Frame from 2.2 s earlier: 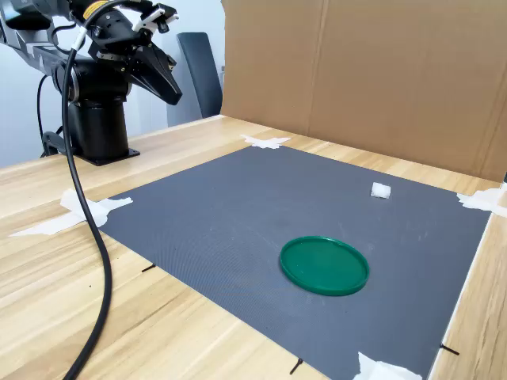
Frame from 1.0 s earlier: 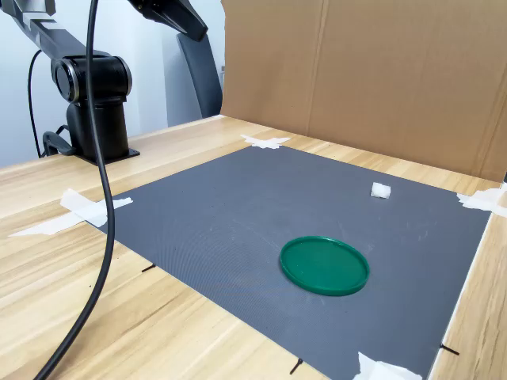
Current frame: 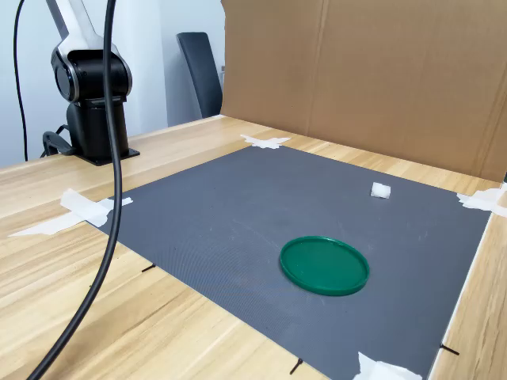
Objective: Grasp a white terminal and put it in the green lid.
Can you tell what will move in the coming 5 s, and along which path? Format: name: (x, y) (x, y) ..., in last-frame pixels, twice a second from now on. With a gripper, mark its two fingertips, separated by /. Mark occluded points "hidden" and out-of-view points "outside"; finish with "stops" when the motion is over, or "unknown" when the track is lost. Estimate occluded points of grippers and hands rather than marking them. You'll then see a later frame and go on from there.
black robot gripper: outside outside outside outside (369, 71)/(401, 69) (372, 89)/(402, 91) (375, 119)/(405, 127) (372, 150)/(401, 161) (369, 162)/(402, 174) (366, 175)/(400, 187) (364, 188)/(398, 198)

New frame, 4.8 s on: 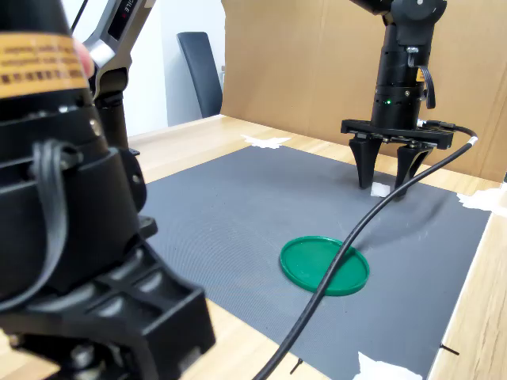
white terminal: (381, 190) (381, 190) (379, 189) (378, 181) (383, 164) (373, 152) (351, 147) (335, 155) (324, 190) (315, 227) (312, 243)
black robot gripper: (364, 188)/(398, 199) (363, 188)/(398, 198) (362, 189)/(392, 199) (369, 183)/(389, 189) (374, 165)/(394, 171) (366, 152)/(382, 159) (347, 148)/(357, 156) (332, 154)/(339, 164) (322, 189)/(328, 202) (313, 225)/(318, 238) outside

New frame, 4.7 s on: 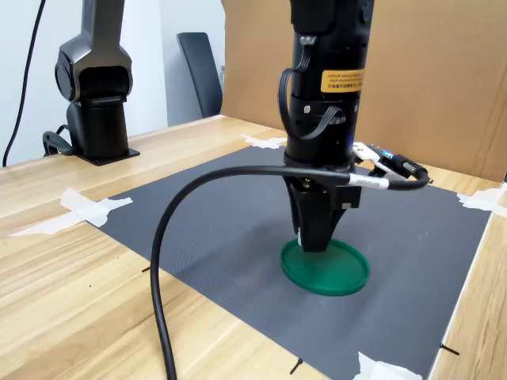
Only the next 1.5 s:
white terminal: (312, 239) (312, 245) (311, 252) (311, 254)
black robot gripper: (309, 236)/(314, 250) outside outside (211, 2)/(208, 24)

